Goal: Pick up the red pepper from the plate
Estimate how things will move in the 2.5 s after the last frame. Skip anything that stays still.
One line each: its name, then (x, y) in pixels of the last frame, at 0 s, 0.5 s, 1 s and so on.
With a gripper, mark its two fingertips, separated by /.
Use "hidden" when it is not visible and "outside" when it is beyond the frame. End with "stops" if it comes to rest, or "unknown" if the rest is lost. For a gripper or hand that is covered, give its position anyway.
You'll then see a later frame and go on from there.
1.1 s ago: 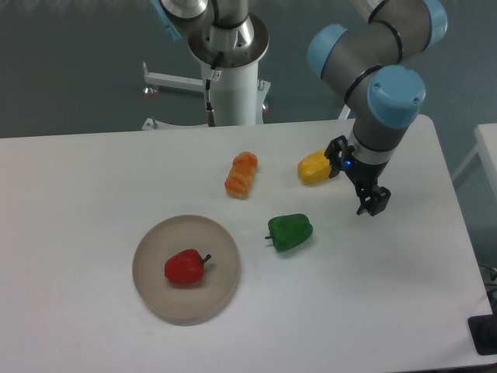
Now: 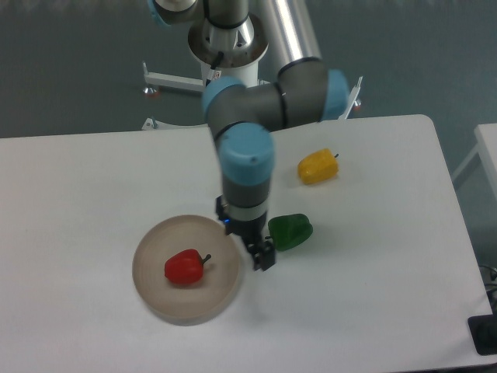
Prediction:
red pepper: (185, 267) (185, 267) (185, 267) (193, 262) (203, 256) (272, 223)
gripper: (259, 263)/(232, 231) (191, 276)/(172, 241) (194, 283)/(179, 249) (193, 285)/(182, 257) (209, 261)/(205, 255) (280, 225)/(275, 221)

